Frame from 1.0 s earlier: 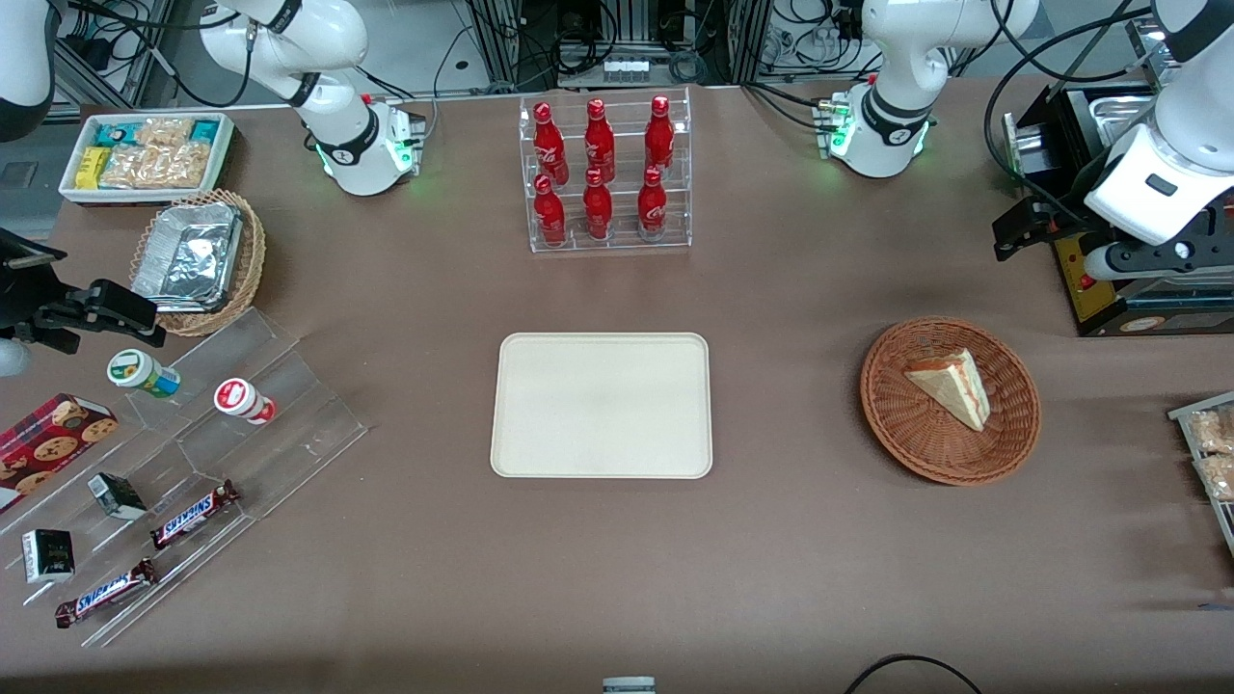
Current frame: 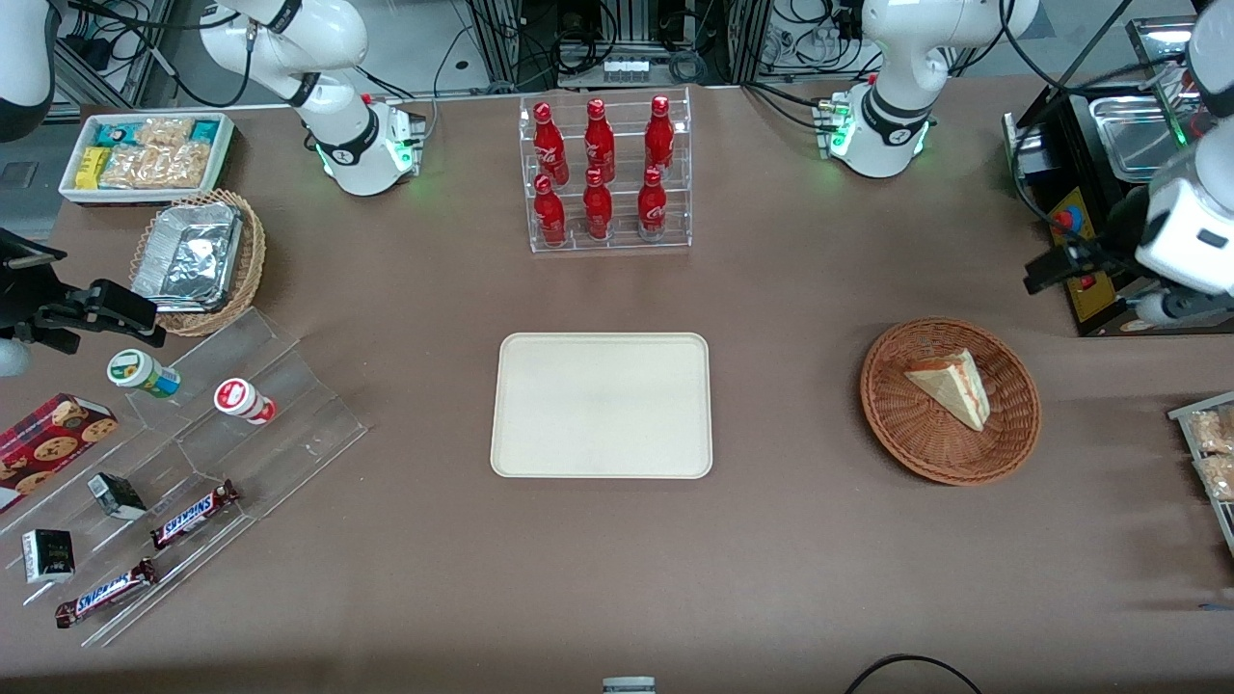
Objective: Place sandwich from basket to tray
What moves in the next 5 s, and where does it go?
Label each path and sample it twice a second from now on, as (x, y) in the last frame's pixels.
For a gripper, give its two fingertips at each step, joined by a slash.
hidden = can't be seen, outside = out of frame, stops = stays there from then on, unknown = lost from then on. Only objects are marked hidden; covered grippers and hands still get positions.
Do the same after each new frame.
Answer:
gripper: (1032, 287)/(1103, 269) (1035, 343)/(1095, 317) (1013, 379)/(1058, 345) (978, 404)/(1012, 366) (956, 407)/(983, 369) (947, 396)/(963, 375) (964, 381)/(975, 369) (884, 388)/(896, 383) (760, 386)/(775, 384) (685, 389)/(699, 388) (662, 396)/(676, 395)

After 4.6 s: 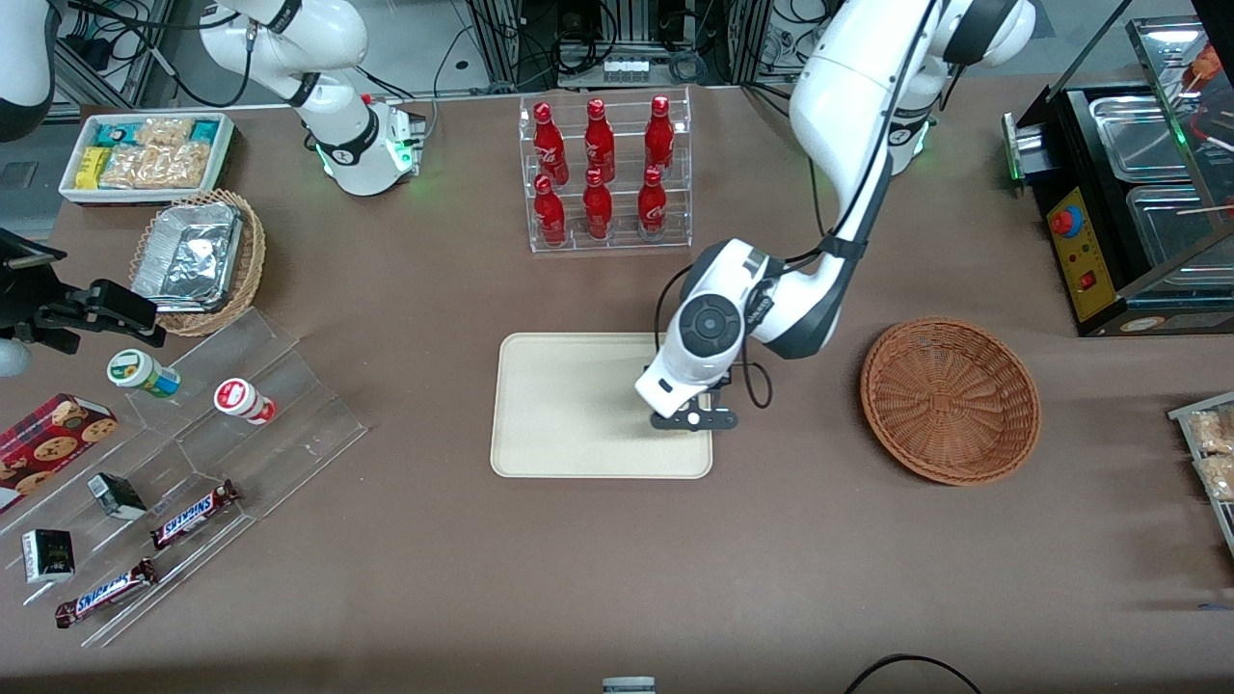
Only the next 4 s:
gripper: (675, 387)/(689, 387) (661, 399)/(674, 399) (651, 399)/(677, 399) (660, 411)/(714, 407) (775, 408)/(834, 395) (905, 369)/(968, 356) (965, 322)/(1031, 309) (994, 287)/(1070, 273) (991, 278)/(1068, 265)

